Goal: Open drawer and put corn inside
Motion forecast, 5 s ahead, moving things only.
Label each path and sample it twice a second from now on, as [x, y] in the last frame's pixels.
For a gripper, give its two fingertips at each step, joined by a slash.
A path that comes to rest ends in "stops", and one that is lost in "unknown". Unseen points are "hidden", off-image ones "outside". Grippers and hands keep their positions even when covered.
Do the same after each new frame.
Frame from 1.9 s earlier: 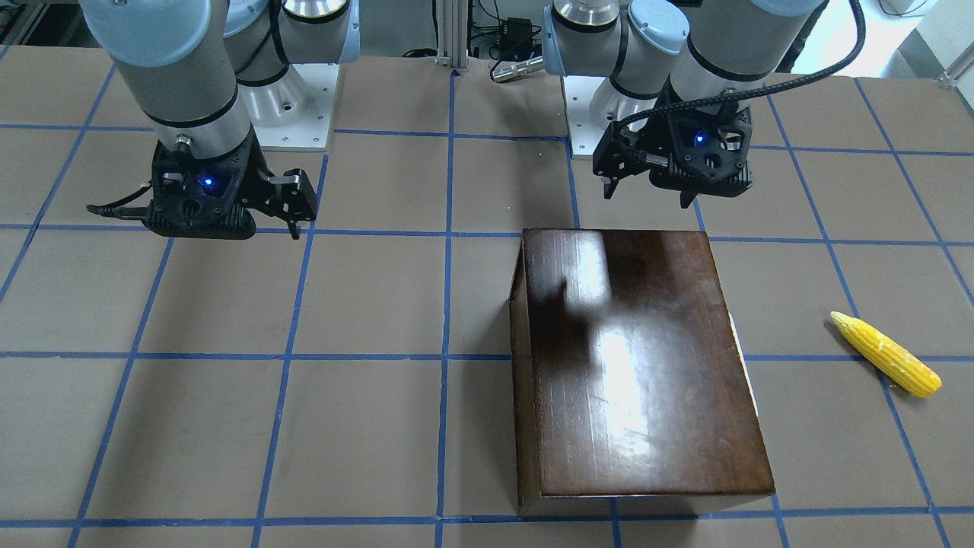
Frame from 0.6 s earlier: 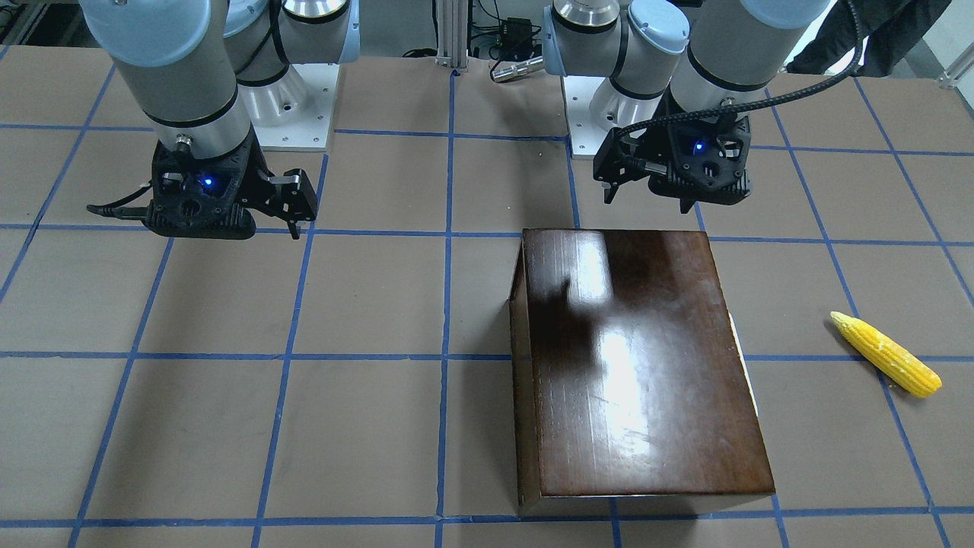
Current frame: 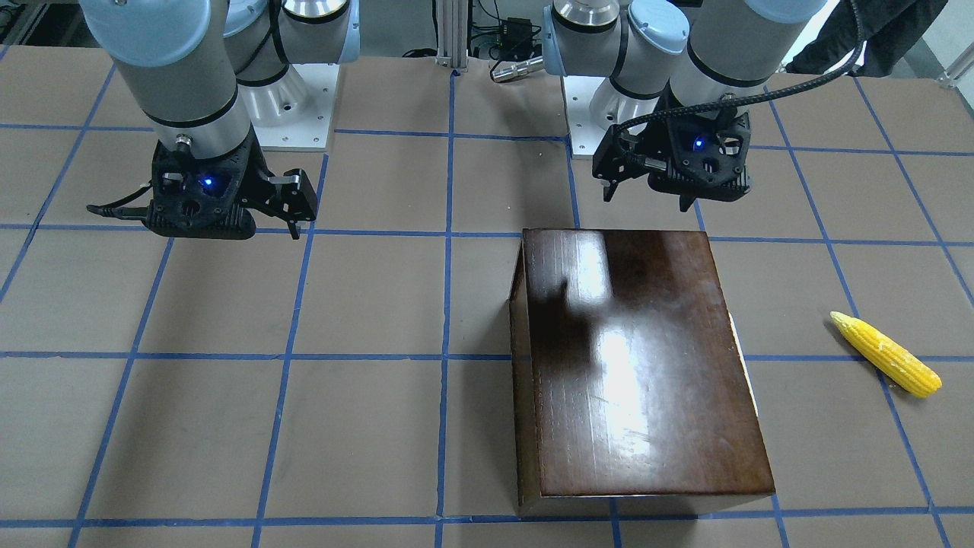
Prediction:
robot's left gripper: [677, 207]/[608, 198] [692, 208]/[622, 200] [765, 218]/[694, 214] [842, 248]/[775, 239] [858, 296]/[800, 282] [823, 331]/[774, 313] [795, 345]/[752, 327] [784, 364]/[743, 347] [773, 373]/[735, 357] [762, 379]/[727, 366] [755, 382]/[720, 368]

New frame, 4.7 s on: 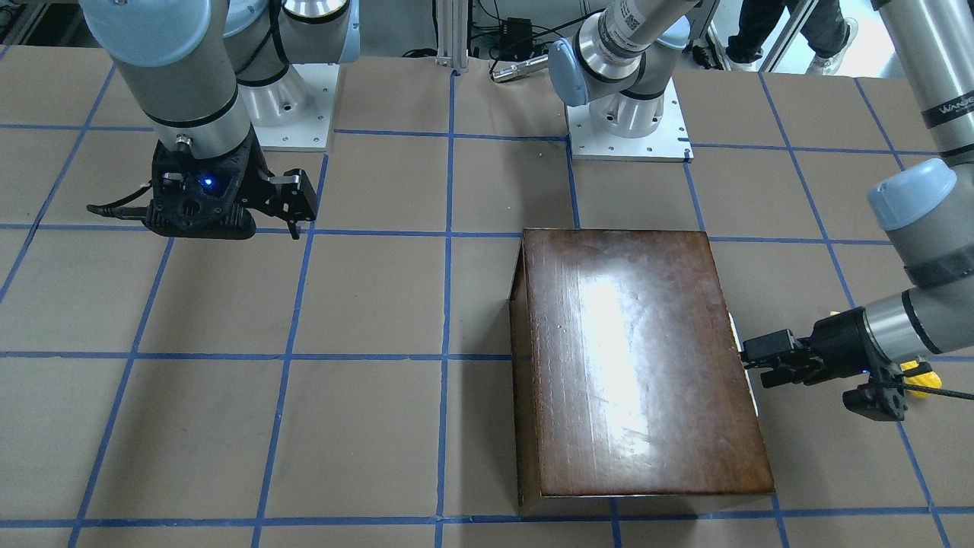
wooden drawer with white handle: [727, 367] [729, 367] [730, 367] [733, 367] [737, 367] [743, 367] [748, 367] [754, 367] [758, 367] stops
robot's left gripper: [758, 380]/[723, 367] [755, 383]/[720, 370] [762, 387]/[726, 374] [768, 388]/[732, 375] [776, 386]/[740, 374] [783, 387]/[747, 375] [796, 384]/[762, 374] [807, 382]/[773, 373] [818, 381]/[783, 374] [824, 381]/[788, 374] [831, 382]/[795, 375]

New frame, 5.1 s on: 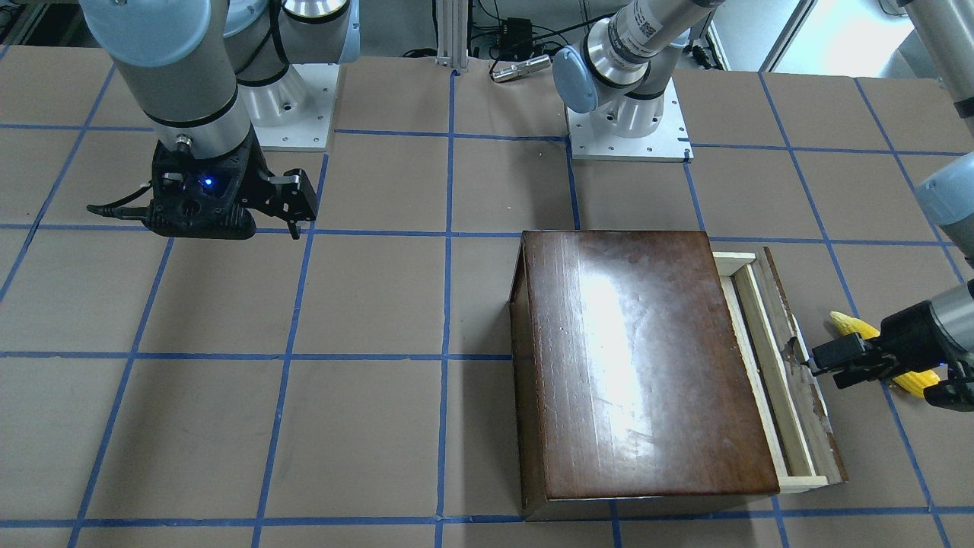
robot's left gripper: [834, 383]/[797, 376] [838, 382]/[800, 375] [852, 380]/[815, 374] [862, 380]/[823, 374] [869, 377]/[829, 371] [931, 371]/[885, 371] [960, 337]/[927, 360] [937, 331]/[912, 364] [919, 340]/[896, 375] [906, 345]/[885, 379] [904, 355]/[894, 371]

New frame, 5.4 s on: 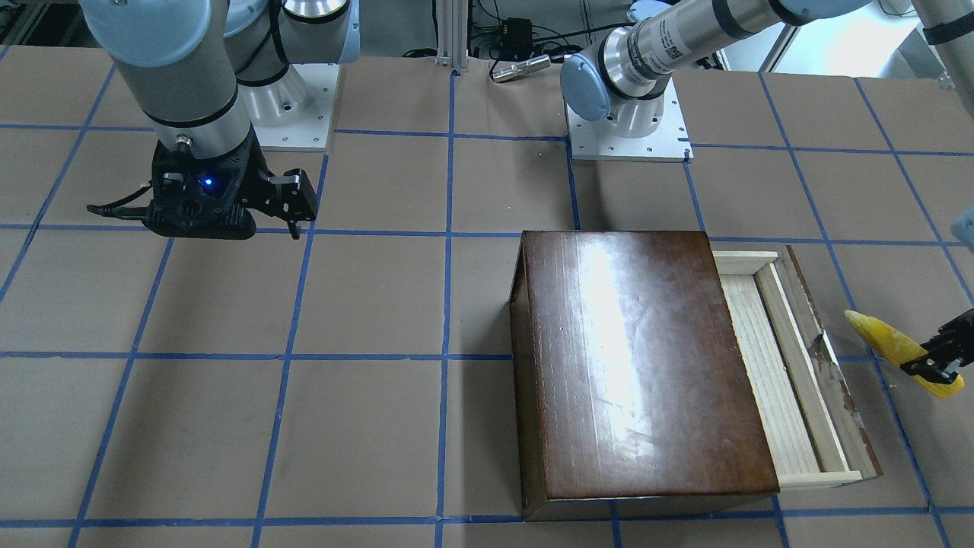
yellow corn cob: [906, 353] [906, 342] [906, 331] [878, 333] [824, 348] [781, 359] [767, 363] stops
robot's left gripper: [939, 351]/[930, 363] outside [957, 328]/[941, 334] [854, 343]/[837, 347] [810, 357]/[794, 359] [785, 370]/[769, 372] [793, 365]/[748, 369] [814, 356]/[753, 362] [801, 324]/[731, 330] [715, 289]/[638, 284] [686, 251]/[614, 246]

